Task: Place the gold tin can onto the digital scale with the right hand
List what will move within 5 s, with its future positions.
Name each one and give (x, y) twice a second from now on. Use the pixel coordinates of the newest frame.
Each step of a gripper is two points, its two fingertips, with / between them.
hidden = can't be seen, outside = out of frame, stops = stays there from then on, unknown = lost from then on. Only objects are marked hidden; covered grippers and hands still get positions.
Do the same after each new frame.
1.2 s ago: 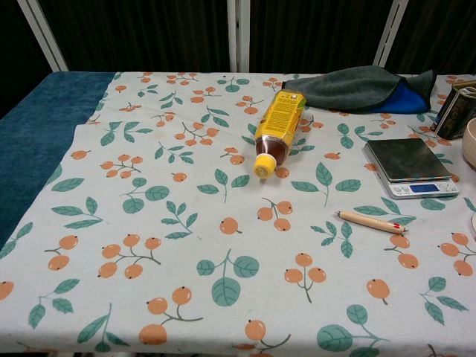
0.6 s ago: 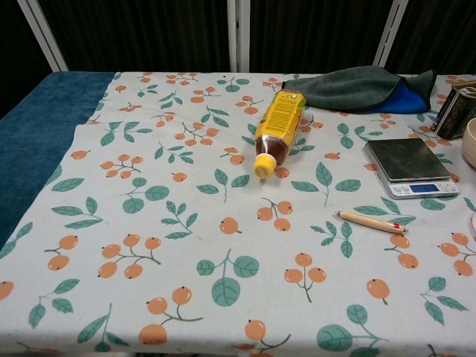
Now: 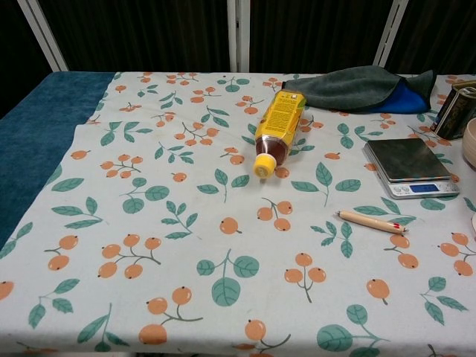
black and gold tin can: (458, 111) (458, 111) (458, 111) (458, 111) (457, 109) (456, 106) (448, 99) (434, 92) (424, 126) (421, 136) (422, 138)
right gripper: outside outside outside outside outside outside outside (444, 93)/(418, 68) (433, 128)/(406, 101) (435, 141)/(403, 109) outside

